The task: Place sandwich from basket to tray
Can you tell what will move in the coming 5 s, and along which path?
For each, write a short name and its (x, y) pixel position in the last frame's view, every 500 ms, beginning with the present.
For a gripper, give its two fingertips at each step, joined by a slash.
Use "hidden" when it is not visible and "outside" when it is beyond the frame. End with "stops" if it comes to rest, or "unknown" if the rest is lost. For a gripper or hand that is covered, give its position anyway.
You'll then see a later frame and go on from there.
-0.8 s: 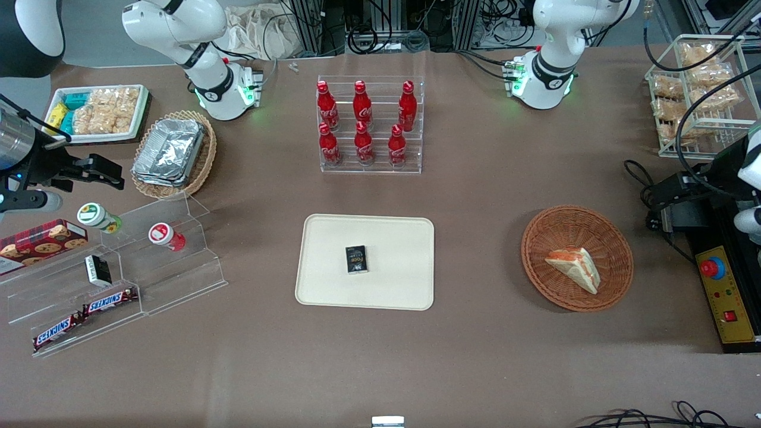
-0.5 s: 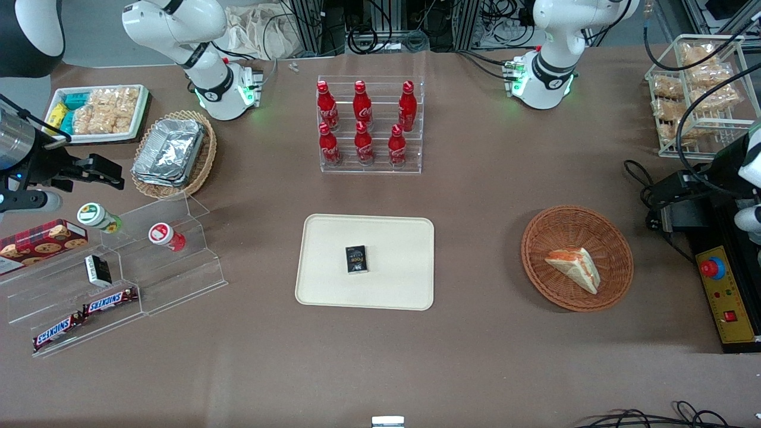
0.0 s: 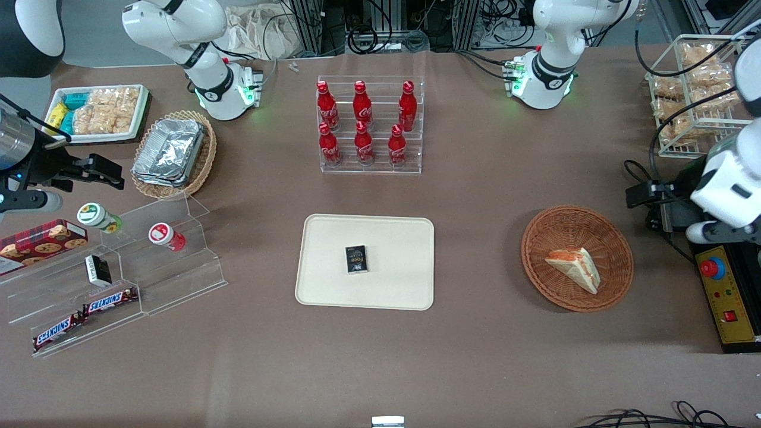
triangular wrapped sandwich: (575, 267) (575, 267) (575, 267) (575, 267) (576, 267) (584, 262) (579, 252) (541, 242) (504, 233) (440, 248) (416, 256)
gripper: (628, 211)/(676, 208) (593, 239)/(630, 228) (580, 260)/(607, 242) (566, 269)/(588, 248) (575, 274)/(593, 254) (586, 266)/(591, 261) (622, 241)/(628, 236) (630, 220)/(638, 217) (519, 211)/(528, 211) (434, 232)/(441, 233) (411, 244)/(417, 246)

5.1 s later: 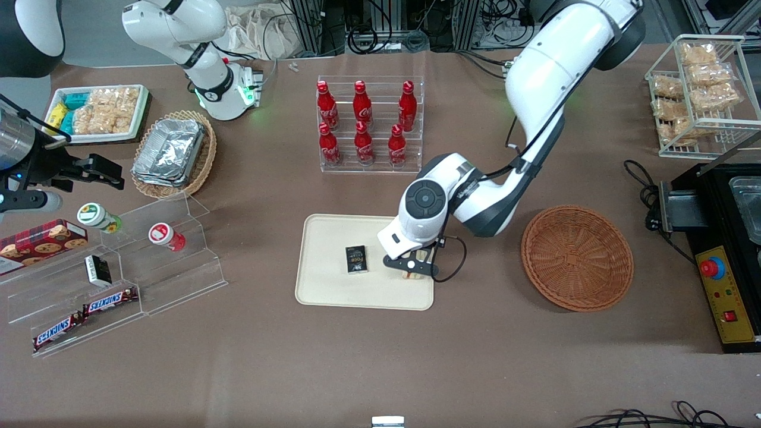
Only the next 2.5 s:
gripper: (412, 247)/(417, 248) (407, 253)/(424, 256) (422, 246)/(461, 246) (526, 225)/(574, 228) (617, 204)/(672, 203) (669, 186)/(727, 187)

